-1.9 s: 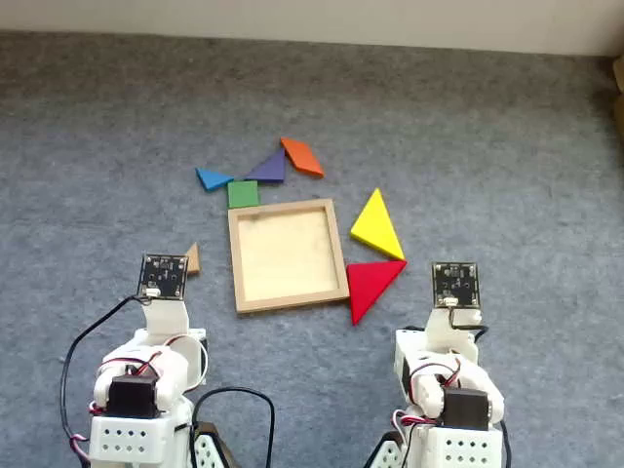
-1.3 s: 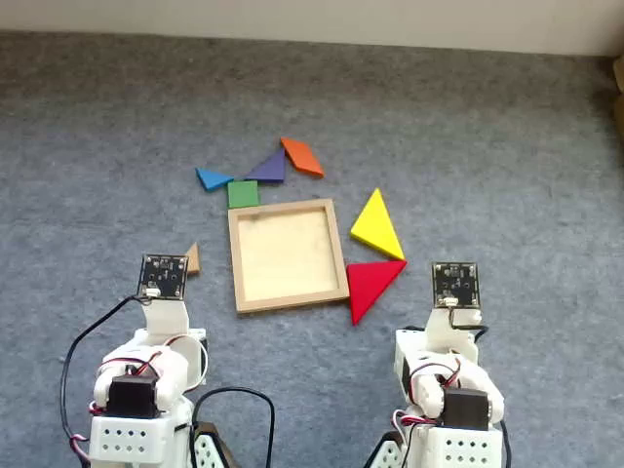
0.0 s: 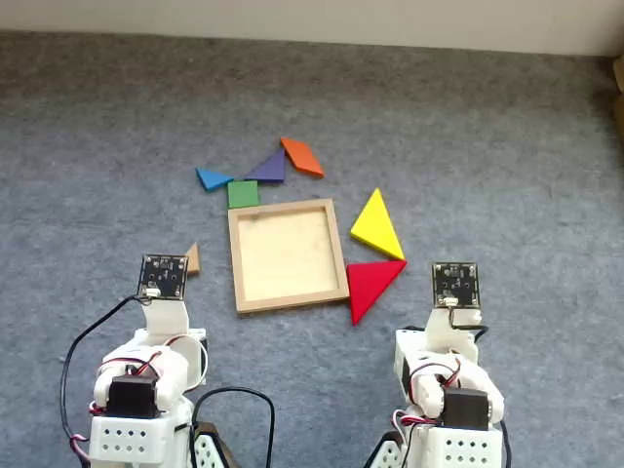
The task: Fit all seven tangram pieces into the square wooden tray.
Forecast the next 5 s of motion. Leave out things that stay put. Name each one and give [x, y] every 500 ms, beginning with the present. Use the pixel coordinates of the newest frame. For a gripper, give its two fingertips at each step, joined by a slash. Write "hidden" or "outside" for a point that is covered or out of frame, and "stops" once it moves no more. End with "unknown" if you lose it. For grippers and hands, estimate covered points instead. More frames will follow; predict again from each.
right gripper: [431, 323]/[440, 323] [437, 311]/[445, 311] [442, 300]/[451, 300] [446, 288]/[454, 288] [419, 254]/[428, 254] [372, 231]/[392, 225] [356, 231]/[398, 216] [355, 231]/[397, 216] [356, 226]/[393, 214] [358, 226]/[390, 215] [358, 233]/[386, 218]

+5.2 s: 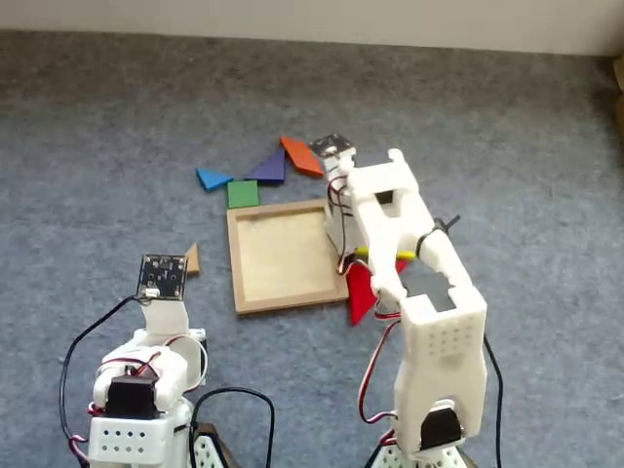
large yellow triangle: [378, 233] [379, 233] [377, 228] [373, 217] hidden hidden hidden [364, 231] stops
right gripper: [358, 237]/[385, 219] [360, 238]/[385, 221] [360, 230]/[383, 214] [345, 221]/[363, 210] [312, 236]/[326, 228] [335, 240]/[349, 234] [359, 245]/[371, 240] [374, 248]/[386, 244] [376, 249]/[389, 245] stops

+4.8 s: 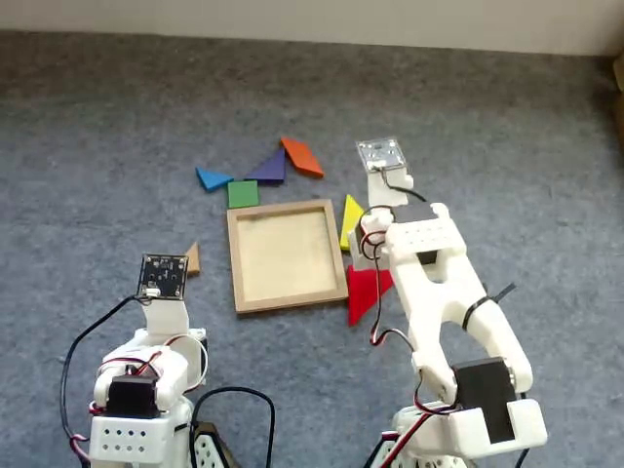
large yellow triangle: [364, 231] [364, 231] [364, 231] [364, 231] [364, 231] hidden hidden hidden hidden [376, 231] [383, 233]
right gripper: [377, 256]/[390, 253] [378, 245]/[392, 241] [379, 246]/[392, 241] [379, 247]/[393, 242] [375, 257]/[389, 252] [368, 256]/[381, 250] [367, 251]/[381, 245] [367, 252]/[381, 246] [365, 246]/[379, 241] [362, 234]/[377, 228] [367, 226]/[383, 221]

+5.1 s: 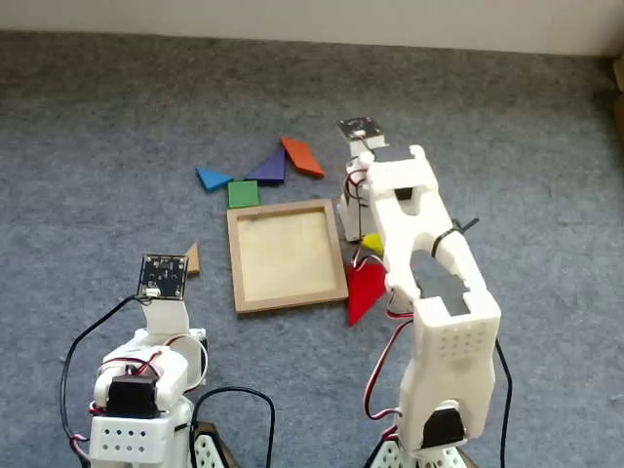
large yellow triangle: [385, 233] [380, 232] [375, 231] [372, 231] [372, 231] [372, 231] [372, 229] [372, 228] [376, 227] [368, 223] [325, 240]
right gripper: [369, 225]/[385, 220] [375, 240]/[390, 235] [382, 254]/[396, 250] [376, 257]/[396, 251] [359, 234]/[396, 222] [355, 226]/[394, 214] [356, 226]/[390, 215] [357, 224]/[388, 215] [361, 220]/[388, 212] [352, 216]/[379, 207] [309, 235]/[335, 222]

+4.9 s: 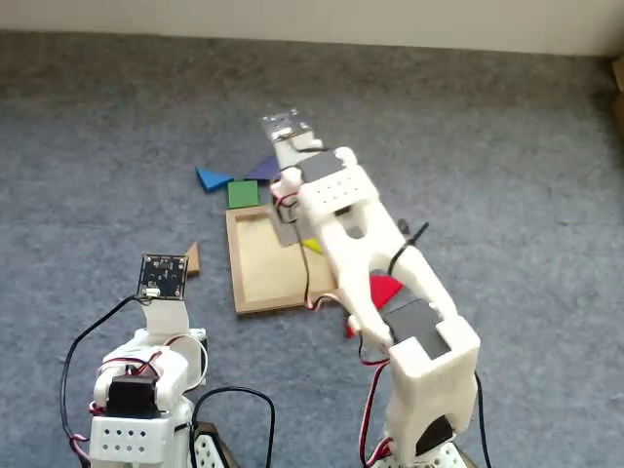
large yellow triangle: [327, 236] [318, 258] [317, 255] stops
large red triangle: [370, 297] [370, 297] [370, 297] [370, 297] [370, 297] [370, 297] [370, 297] [370, 297] [388, 299] hidden hidden
right gripper: [311, 230]/[337, 217] [300, 254]/[327, 240] [300, 252]/[330, 236] [300, 250]/[334, 233] [313, 239]/[349, 222] [341, 223]/[378, 211] [365, 281]/[405, 267] [343, 303]/[387, 302] [368, 311]/[411, 313] [370, 299]/[415, 300] [372, 288]/[418, 288]

